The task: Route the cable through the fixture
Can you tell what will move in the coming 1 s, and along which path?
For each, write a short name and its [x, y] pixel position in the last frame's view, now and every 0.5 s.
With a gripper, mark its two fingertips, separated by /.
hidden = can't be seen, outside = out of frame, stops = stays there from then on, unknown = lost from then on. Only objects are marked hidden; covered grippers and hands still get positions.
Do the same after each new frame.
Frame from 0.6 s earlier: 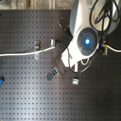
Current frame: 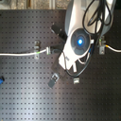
robot's right gripper: [71, 50]/[72, 49] [70, 50]/[70, 49] [68, 50]/[68, 49]

